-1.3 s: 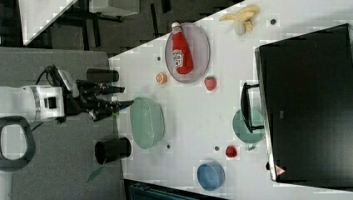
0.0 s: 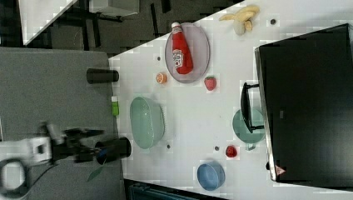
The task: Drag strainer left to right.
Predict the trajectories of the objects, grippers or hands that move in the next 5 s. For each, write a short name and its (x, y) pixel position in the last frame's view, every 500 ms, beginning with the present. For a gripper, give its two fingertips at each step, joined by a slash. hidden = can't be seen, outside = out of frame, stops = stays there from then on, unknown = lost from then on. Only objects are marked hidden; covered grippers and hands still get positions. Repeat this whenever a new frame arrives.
green oval strainer: (147, 122) (147, 122) (147, 122) (149, 122) (152, 122) (156, 121) (166, 122) (175, 119) (185, 116) (193, 115) (201, 115)
black robot gripper: (104, 132)/(102, 150) (120, 129)/(124, 146) (140, 124)/(144, 141) (151, 118)/(155, 137) (156, 113)/(161, 134) (160, 112)/(164, 134) (170, 112)/(174, 135) (181, 109)/(185, 133) (192, 106)/(196, 131) (202, 105)/(206, 130) (211, 106)/(215, 130)

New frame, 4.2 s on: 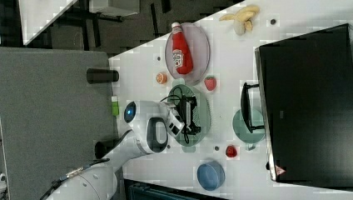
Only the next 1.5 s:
green oval strainer: (189, 115) (197, 115) (204, 115) (212, 114)
pink toy strawberry: (210, 83) (212, 82) (214, 80) (216, 78)
black robot gripper: (197, 105)/(201, 130) (206, 106)/(210, 130) (215, 106)/(220, 130) (225, 107)/(229, 130)

